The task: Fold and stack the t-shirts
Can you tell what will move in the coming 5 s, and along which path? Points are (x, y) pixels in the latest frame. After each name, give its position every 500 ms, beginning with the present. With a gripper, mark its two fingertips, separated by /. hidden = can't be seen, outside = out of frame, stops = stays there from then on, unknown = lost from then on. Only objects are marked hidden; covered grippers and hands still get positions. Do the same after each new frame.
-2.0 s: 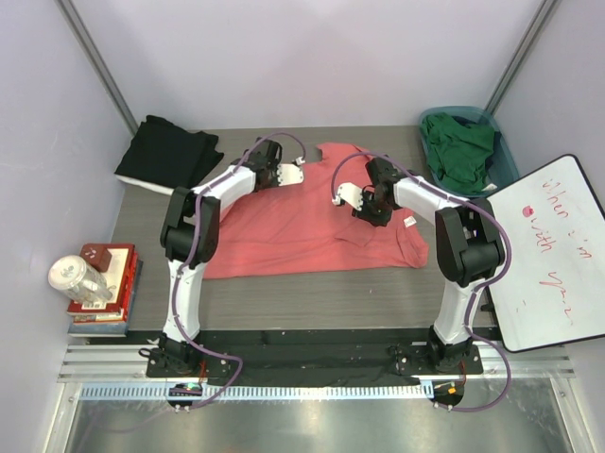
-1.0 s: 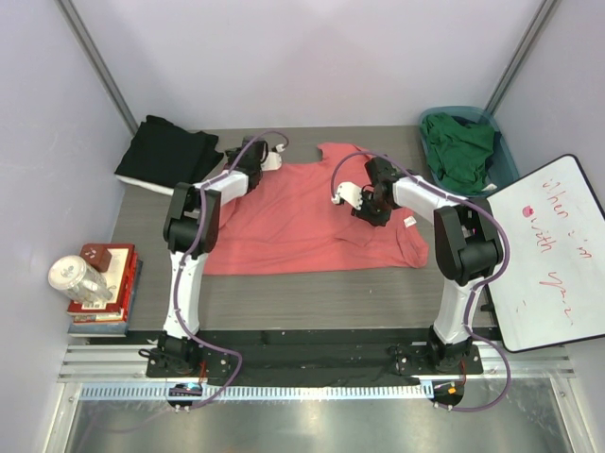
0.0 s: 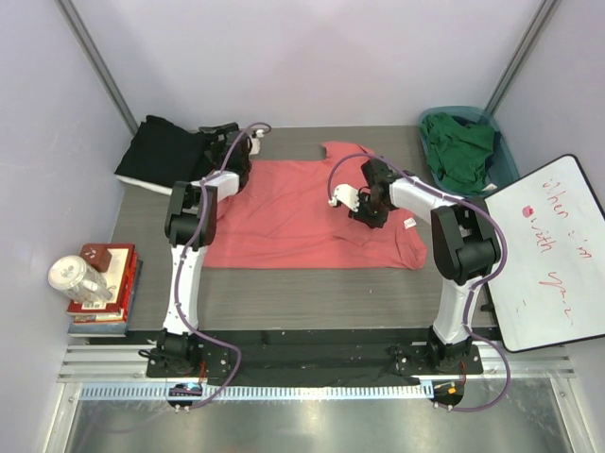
robot's left gripper: (201, 129)/(207, 151) (214, 142)/(225, 165) (216, 148)/(231, 170) (218, 161)/(230, 181) (216, 157)/(227, 178) (213, 153)/(222, 174) (208, 144)/(216, 164) (214, 154)/(234, 170) (217, 186)/(229, 187) (224, 192)/(232, 193) (222, 197)/(228, 197)

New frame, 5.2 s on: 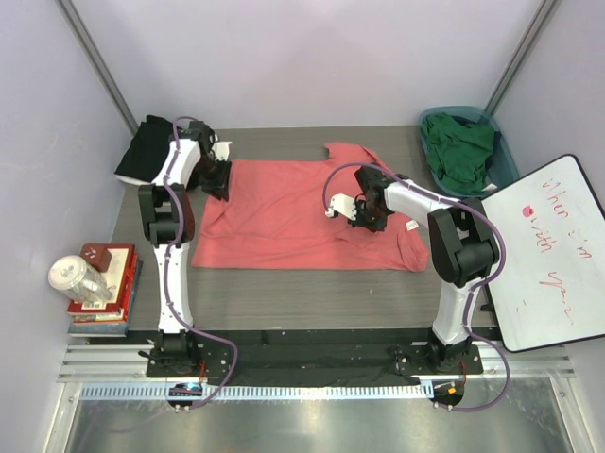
robot's left gripper: (223, 199)/(229, 200) (225, 199)/(226, 199) (224, 198)/(224, 198) (216, 186)/(216, 186) (192, 180)/(210, 186) (204, 165)/(219, 169) (215, 164)/(228, 166) (219, 157)/(230, 159) (217, 160)/(228, 161) (220, 163)/(229, 164) (223, 164)/(227, 165)

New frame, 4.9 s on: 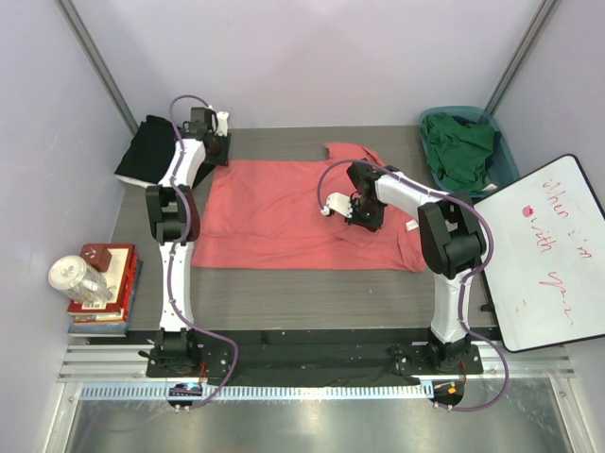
robot's left gripper: (221, 164)/(229, 164) (224, 164)/(224, 164) (224, 159)/(224, 159) (215, 154)/(233, 161) (201, 145)/(227, 156) (202, 179)/(224, 196) (196, 175)/(220, 193) (195, 173)/(218, 192) (195, 170)/(219, 189) stops
robot's right gripper: (371, 231)/(372, 231) (371, 231)/(372, 231) (371, 231)/(371, 231) (371, 231)/(371, 231) (371, 231)/(372, 228) (365, 236)/(366, 224) (358, 250)/(359, 238) (357, 241)/(357, 241) (359, 241)/(359, 235) (357, 229)/(357, 229) (346, 218)/(346, 217)

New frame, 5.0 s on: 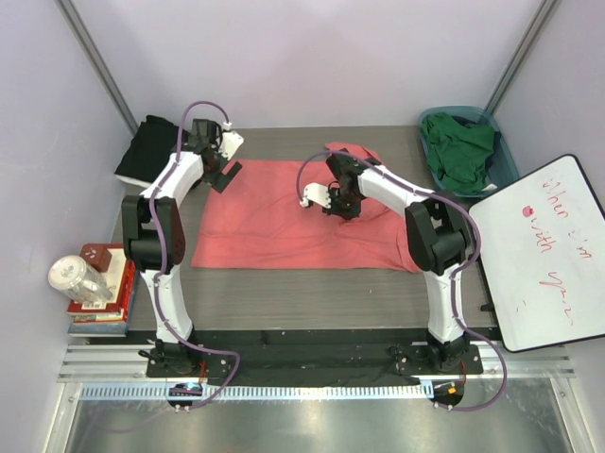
coral red t-shirt: (310, 211) (310, 211) (310, 211) (310, 211) (310, 211) (310, 211) (312, 215) (313, 227) (313, 239) stops
robot's left gripper: (196, 169)/(220, 187) (198, 169)/(221, 187) (203, 178)/(223, 199) (226, 219)/(228, 249) (226, 228)/(224, 257) (225, 238)/(221, 266) (223, 255)/(223, 256) (222, 283)/(220, 287) (226, 236)/(221, 259) (215, 266)/(212, 276) (209, 264)/(206, 272)
robot's right gripper: (346, 218)/(346, 217) (339, 212)/(339, 204) (348, 213)/(352, 195) (381, 256)/(382, 240) (385, 271)/(385, 258) (385, 271)/(385, 258) (384, 263)/(384, 263) (395, 288)/(395, 287) (393, 270)/(392, 264) stops

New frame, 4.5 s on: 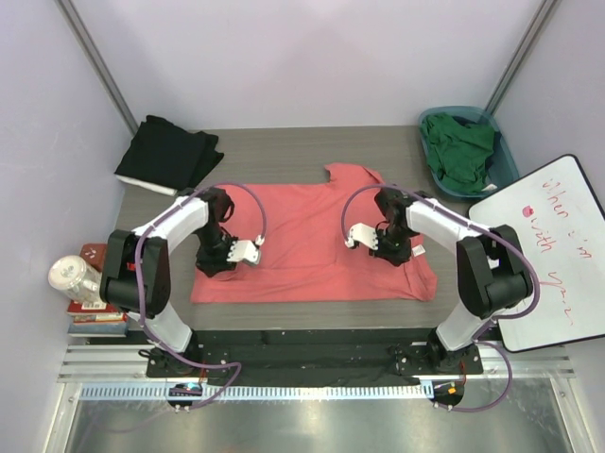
robot's left gripper: (215, 266)/(212, 276) (209, 264)/(206, 272) (203, 265)/(203, 265) (204, 225)/(203, 244) (208, 170)/(219, 192) (219, 176)/(230, 198) (222, 179)/(232, 201) stops
robot's right gripper: (395, 265)/(395, 264) (393, 267)/(393, 267) (394, 267)/(394, 267) (393, 265)/(394, 261) (381, 178)/(390, 168) (368, 166)/(377, 158) (361, 162)/(371, 154) (355, 168)/(363, 161) (357, 174)/(365, 166) (363, 171)/(367, 167) (367, 167)/(367, 167)

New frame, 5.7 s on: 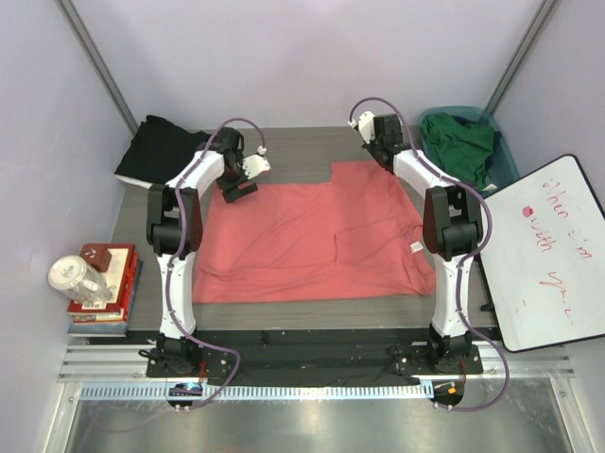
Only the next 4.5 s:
robot's left gripper: (224, 179)/(234, 201) (224, 176)/(234, 198) (222, 176)/(232, 199) (220, 175)/(230, 198) (220, 173)/(230, 197) (221, 170)/(230, 193) (221, 170)/(230, 193) (221, 170)/(230, 193) (210, 162)/(224, 186) (203, 166)/(220, 186)
robot's right gripper: (385, 156)/(387, 154) (380, 151)/(390, 146) (392, 163)/(401, 161) (389, 162)/(398, 161) (392, 158)/(401, 158) (382, 158)/(392, 158) (384, 152)/(395, 152) (375, 156)/(386, 156) (377, 157)/(377, 157) (379, 160)/(379, 160)

